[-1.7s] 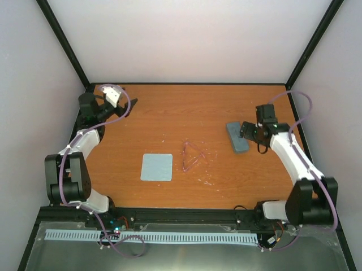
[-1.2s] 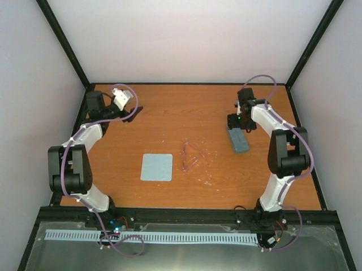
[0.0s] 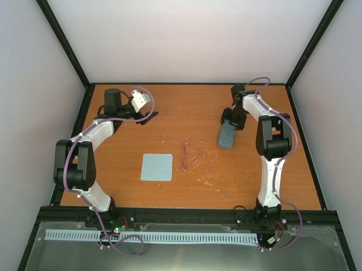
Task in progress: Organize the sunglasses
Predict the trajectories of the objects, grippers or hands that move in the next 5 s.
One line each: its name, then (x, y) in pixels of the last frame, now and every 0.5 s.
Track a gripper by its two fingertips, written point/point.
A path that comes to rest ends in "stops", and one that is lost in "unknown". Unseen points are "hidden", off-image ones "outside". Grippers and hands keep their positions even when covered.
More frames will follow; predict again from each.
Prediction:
grey glasses case with green lining: (227, 134) (209, 127) (204, 124) (204, 124) (204, 124) (204, 124) (205, 124) (208, 124) stops
robot's left gripper: (150, 99)/(158, 113) (171, 108)/(176, 124) (187, 108)/(191, 124) (200, 115)/(205, 128) (179, 105)/(181, 109) (182, 117)/(183, 119) (193, 122)/(194, 125) (197, 127)/(200, 134) (156, 93)/(165, 100) (154, 100)/(161, 107) (152, 103)/(159, 110)
robot's right gripper: (222, 125)/(234, 129) (206, 117)/(216, 125) (202, 114)/(216, 127) (235, 117)/(248, 132) (222, 116)/(231, 123) (201, 113)/(213, 121) (205, 117)/(219, 124) (207, 114)/(222, 121) (204, 116)/(220, 119) (197, 120)/(215, 121) (200, 124)/(218, 124)

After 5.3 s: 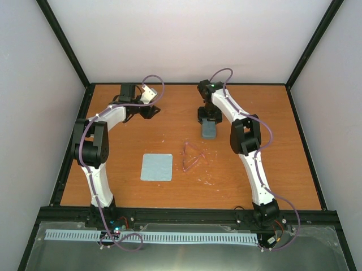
grey glasses case with green lining: (209, 124) (206, 123) (195, 117) (187, 106) (184, 104) (183, 104) (184, 104) (187, 100) (187, 95) (182, 96) (182, 96)
robot's left gripper: (152, 103)/(159, 110) (153, 104)/(160, 111) (166, 97)/(170, 104) (172, 91)/(175, 96) (177, 92)/(180, 98) (177, 94)/(180, 100) (176, 94)/(179, 102) (171, 105)/(175, 112) (162, 101)/(168, 107) (164, 89)/(169, 96) (167, 88)/(168, 94)
robot's right gripper: (202, 124)/(215, 124) (202, 124)/(214, 124) (191, 111)/(199, 116) (185, 103)/(191, 107) (182, 102)/(187, 106) (181, 101)/(186, 105) (182, 101)/(187, 105) (185, 91)/(189, 95) (197, 94)/(197, 100) (190, 88)/(186, 94) (191, 91)/(187, 97)

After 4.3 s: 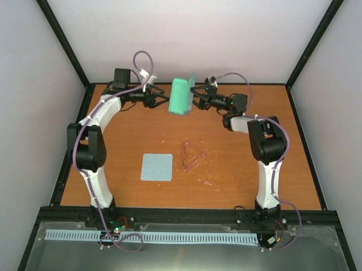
grey glasses case with green lining: (182, 95) (182, 96) (182, 95) (182, 94) (182, 98) (175, 103) (176, 127) (174, 123) (176, 119) (176, 119) (179, 110)
robot's left gripper: (165, 93)/(169, 100) (166, 88)/(169, 94) (169, 91)/(171, 97) (172, 95)/(174, 98) (172, 95)/(173, 97) (167, 93)/(168, 96) (173, 117)/(173, 119) (174, 111)/(174, 113) (175, 109)/(175, 111) (174, 108)/(174, 109) (175, 99)/(175, 99)
robot's right gripper: (190, 91)/(187, 97) (191, 92)/(187, 98) (191, 90)/(187, 95) (191, 89)/(187, 95) (192, 92)/(186, 100) (214, 99)/(214, 108) (217, 115)/(226, 124) (216, 122)/(226, 130) (216, 120)/(225, 128) (215, 119)/(224, 127) (198, 109)/(204, 118)

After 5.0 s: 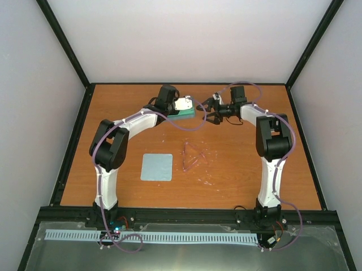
grey glasses case with green lining: (179, 110) (178, 112) (177, 114) (178, 121) stops
robot's left gripper: (175, 99)/(175, 99) (174, 102)/(174, 103) (174, 103)/(174, 103) (176, 109)/(177, 111) (176, 100)/(180, 115) (171, 89)/(180, 105) (161, 110)/(164, 116) (144, 136)/(146, 140) stops
robot's right gripper: (197, 108)/(203, 118) (198, 112)/(199, 113) (189, 116)/(189, 117) (187, 126)/(188, 127) (189, 129)/(189, 130) (188, 126)/(190, 128) (199, 129)/(199, 130) (185, 139)/(185, 139) (173, 150)/(179, 149) (193, 148)/(201, 145) (194, 150)/(201, 146)

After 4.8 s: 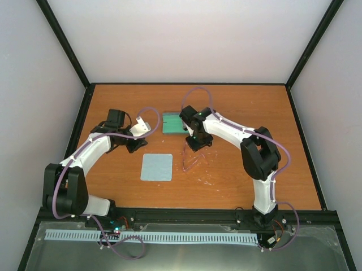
pink translucent sunglasses: (192, 156) (192, 156) (192, 156) (200, 154) (221, 150) (232, 145) (233, 144) (234, 144) hidden hidden hidden
robot's left gripper: (144, 139)/(147, 143) (144, 139)/(147, 143) (145, 138)/(147, 143) (146, 139)/(148, 143) (147, 137)/(149, 141) (146, 139)/(149, 144) (145, 138)/(149, 145) (141, 149)/(143, 153) (140, 150)/(141, 153) (137, 149)/(139, 152) (137, 148)/(139, 151)
robot's right gripper: (194, 150)/(202, 145) (195, 151)/(200, 148) (196, 151)/(198, 150) (210, 151)/(210, 151) (234, 149)/(234, 149) (244, 146)/(245, 146) (244, 146)/(252, 145) (203, 133)/(207, 132) (177, 151)/(181, 149) (168, 156)/(174, 154) (170, 157)/(174, 155)

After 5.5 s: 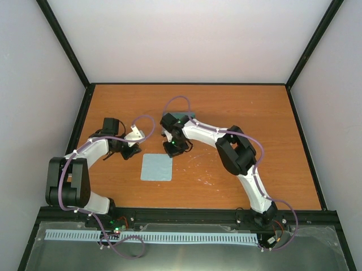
robot's left gripper: (137, 147)/(140, 151) (139, 153)/(142, 157) (142, 153)/(144, 157) (143, 152)/(145, 156) (144, 152)/(146, 155) (145, 155)/(145, 156) (145, 156)/(145, 156) (145, 157)/(145, 157) (145, 156)/(145, 157) (145, 156)/(145, 156) (145, 153)/(145, 153)

